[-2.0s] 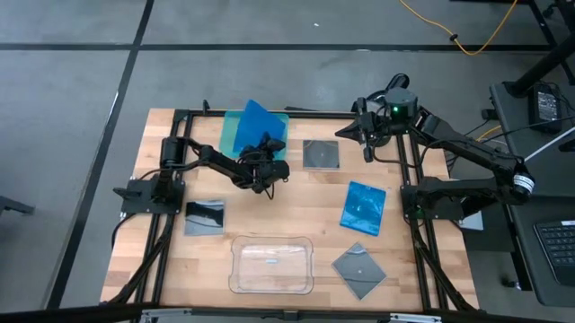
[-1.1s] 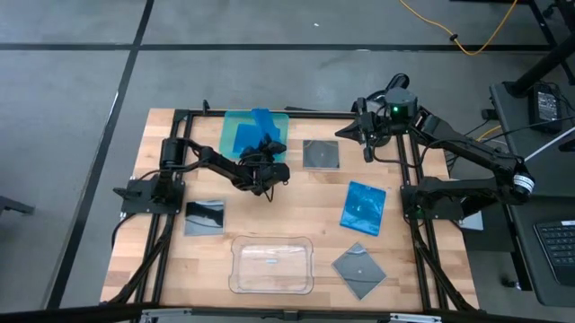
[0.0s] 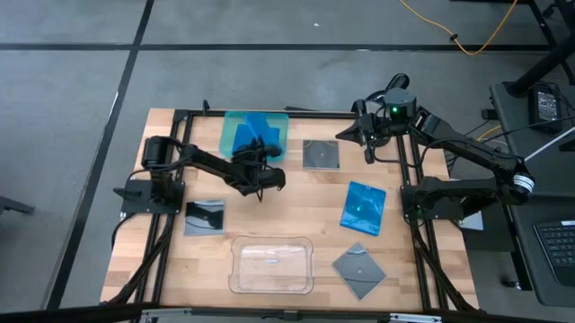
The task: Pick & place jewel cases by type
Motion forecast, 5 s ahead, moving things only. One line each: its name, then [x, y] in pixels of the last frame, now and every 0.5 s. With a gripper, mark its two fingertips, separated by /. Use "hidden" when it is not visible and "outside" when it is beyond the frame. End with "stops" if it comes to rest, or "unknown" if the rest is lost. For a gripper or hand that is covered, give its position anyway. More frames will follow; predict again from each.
robot's left gripper: [256, 138]/[260, 136] [250, 142]/[255, 140] [243, 144]/[246, 143] [243, 148]/[246, 147] [247, 145]/[251, 144] [248, 134]/[252, 134] [244, 136]/[248, 137] [243, 157]/[246, 160] [243, 158]/[245, 162] [243, 159]/[246, 163] [251, 166]/[254, 169]
robot's right gripper: [337, 137]/[337, 136] [337, 137]/[337, 136] [337, 136]/[337, 136] [337, 137]/[337, 137] [337, 137]/[337, 137] [337, 137]/[337, 136] [338, 142]/[338, 141] [337, 166]/[337, 166] [359, 200]/[359, 200] [380, 212]/[380, 212] [385, 212]/[385, 212]

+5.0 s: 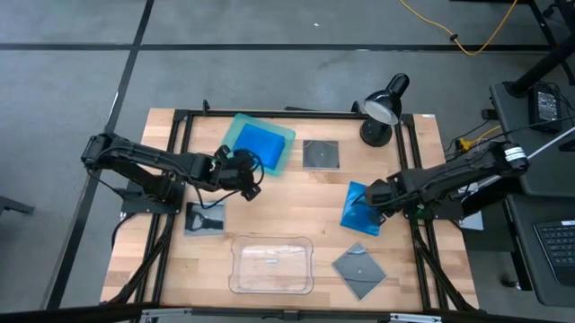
blue jewel case: [363, 208] [362, 208] [361, 208] [353, 208] [345, 208] [294, 211] [253, 214] [253, 214] [253, 214] [257, 211] [264, 208]
robot's left gripper: [251, 166]/[254, 169] [256, 164]/[258, 168] [255, 160]/[257, 163] [268, 170]/[270, 173] [278, 181]/[280, 183] [277, 185]/[279, 188] [265, 175]/[267, 178] [238, 206]/[240, 209] [229, 229]/[232, 231] [226, 223]/[228, 224] [233, 202]/[234, 203]
robot's right gripper: [385, 212]/[385, 212] [388, 212]/[388, 212] [381, 209]/[382, 209] [378, 208]/[378, 208] [365, 206]/[366, 206] [311, 194]/[312, 194] [314, 187]/[314, 187] [308, 188]/[308, 187] [308, 183]/[308, 182] stops

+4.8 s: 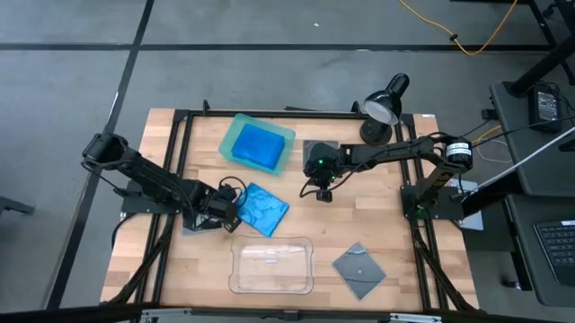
blue jewel case: [261, 209] [271, 206] [271, 205] [276, 204] [279, 203] stops
robot's left gripper: [230, 211]/[231, 212] [249, 194]/[250, 195] [242, 204]/[243, 205] [249, 197]/[249, 198] [257, 190]/[258, 191] [257, 197]/[258, 197] [256, 195]/[260, 195] [254, 198]/[262, 199] [262, 206]/[269, 206] stops
robot's right gripper: [309, 183]/[309, 183] [309, 181]/[309, 181] [311, 180]/[311, 180] [311, 176]/[311, 176] [313, 180]/[313, 180] [316, 185]/[316, 185] [308, 192]/[308, 191] [303, 194]/[303, 194] [301, 203]/[301, 203] stops

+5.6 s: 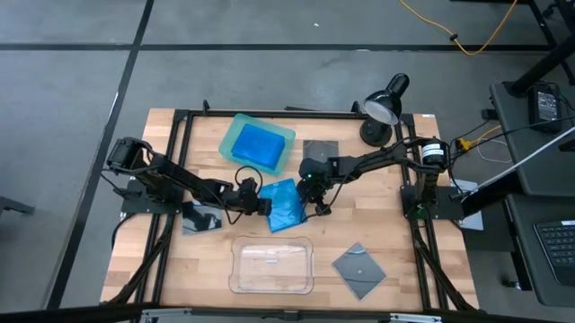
blue jewel case: [282, 205] [282, 197] [281, 191] [281, 189] [282, 192] [279, 186] [274, 173] [266, 162] [256, 155] [258, 154] [267, 163]
robot's left gripper: [267, 206]/[274, 207] [276, 199]/[281, 200] [273, 194]/[279, 194] [276, 191]/[277, 191] [275, 195]/[276, 195] [274, 191]/[274, 192] [262, 176]/[262, 177] [250, 168]/[250, 169] [241, 166]/[242, 166] [236, 157]/[236, 157] [258, 177]/[258, 177]
robot's right gripper: [301, 204]/[301, 204] [299, 203]/[298, 203] [299, 204]/[299, 204] [300, 204]/[300, 204] [302, 204]/[302, 204] [310, 192]/[310, 192] [313, 178]/[313, 178] stops

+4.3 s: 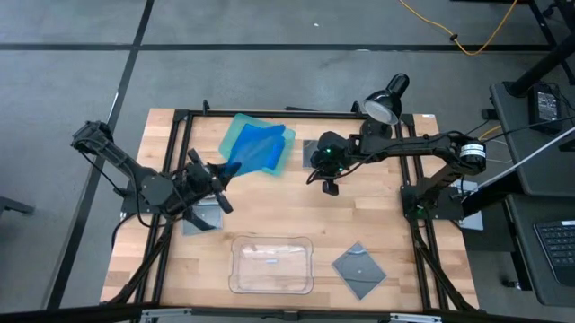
blue jewel case: [254, 151] [263, 159] [273, 155] [266, 133] [262, 131] [263, 133] [263, 134] [263, 135] [266, 137] [272, 139] [273, 140]
robot's left gripper: [240, 162]/[240, 163] [245, 167]/[245, 167] [272, 167]/[272, 167] [269, 144]/[269, 143] [265, 141]/[266, 141] [263, 142]/[264, 142] [266, 142]/[267, 142] stops
robot's right gripper: [314, 179]/[314, 178] [314, 179]/[314, 178] [320, 184]/[320, 184] [326, 171]/[326, 170] [331, 161]/[331, 161] stops

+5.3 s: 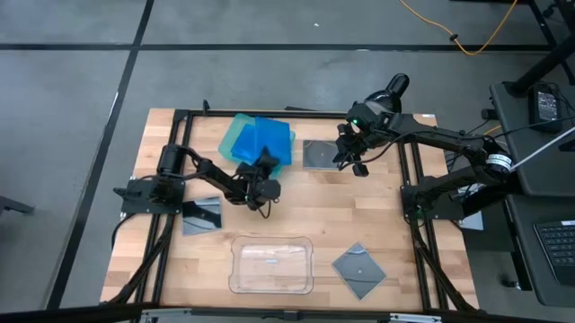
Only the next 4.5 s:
blue jewel case: [259, 144] [259, 144] [259, 144] [259, 145] [259, 145] [260, 150] [262, 151] [267, 147] [272, 143] [273, 142]
blue jewel case: [273, 141] [259, 131] [252, 138] [246, 146] [244, 144] [248, 146] [254, 145] [262, 137] [270, 130] [270, 134]
blue jewel case: [259, 147] [259, 147] [259, 147] [259, 147] [259, 148] [260, 152] [262, 153] [267, 149] [272, 145] [273, 144]
teal plastic bin: [257, 144] [257, 144] [257, 144] [257, 144] [257, 144] [258, 148] [260, 149] [267, 144] [273, 140] [274, 139]
robot's left gripper: [266, 147]/[266, 147] [251, 135]/[251, 134] [245, 145]/[245, 145] [240, 143]/[240, 143] [238, 137]/[238, 137] [244, 145]/[244, 145] [250, 144]/[250, 144] [269, 135]/[269, 135] [265, 115]/[266, 115] [263, 130]/[263, 130]
robot's right gripper: [334, 162]/[334, 162] [332, 160]/[331, 160] [327, 156]/[327, 155] stops

